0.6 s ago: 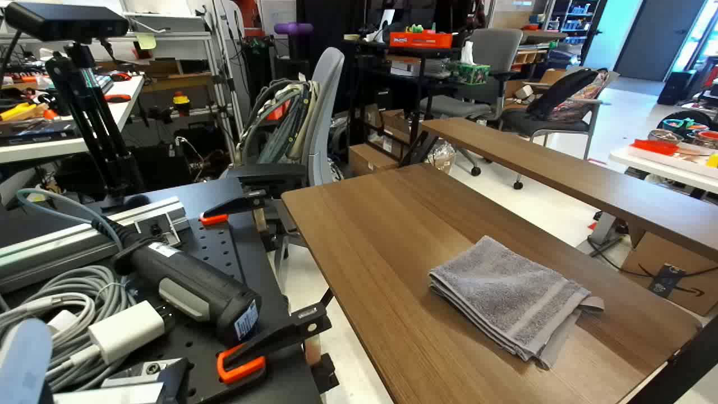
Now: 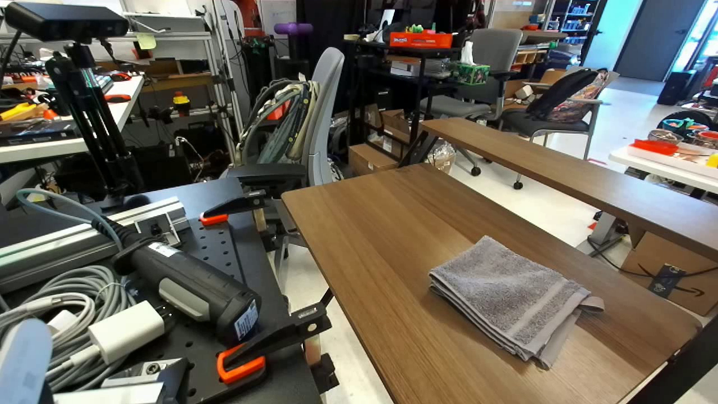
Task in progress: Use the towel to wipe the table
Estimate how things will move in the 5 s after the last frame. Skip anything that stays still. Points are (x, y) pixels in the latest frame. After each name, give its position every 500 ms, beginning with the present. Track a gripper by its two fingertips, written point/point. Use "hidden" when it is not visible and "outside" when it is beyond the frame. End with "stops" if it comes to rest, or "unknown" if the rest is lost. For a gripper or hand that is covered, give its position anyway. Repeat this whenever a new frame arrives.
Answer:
folded gray towel: (514, 296) (514, 296) (514, 296) (514, 296) (514, 296) (514, 296) (514, 296) (505, 288) (495, 279) (485, 270) (459, 252)
gripper: outside outside outside outside (558, 161)/(487, 131) (566, 267)/(504, 225) (562, 280)/(502, 238) (522, 311)/(472, 267) (500, 332)/(456, 290) (474, 307)/(433, 277) (444, 273)/(408, 252)

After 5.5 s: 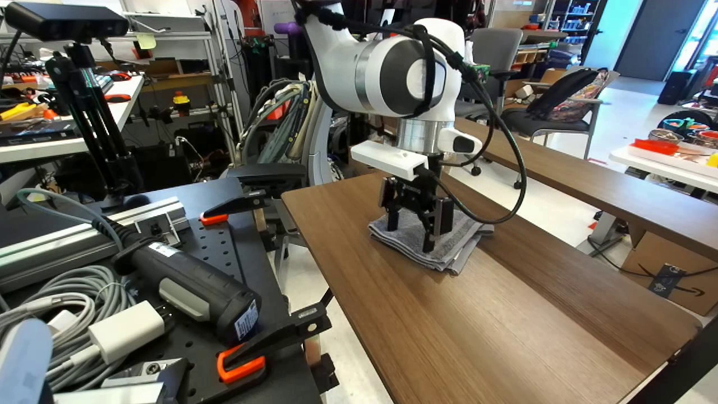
folded gray towel: (431, 232) (431, 232) (431, 232) (431, 232) (436, 235) (459, 250) (496, 277) (524, 297) (524, 297) (522, 296) (495, 269)
gripper: (427, 251)/(393, 232) (422, 221)/(388, 203) (432, 204)/(400, 183) (445, 224)/(415, 201) (448, 258)/(419, 232) (472, 273)/(439, 244) (525, 318)/(483, 278) (555, 325)/(506, 280) (547, 302)/(499, 261) (524, 316)/(481, 275) (505, 305)/(465, 270)

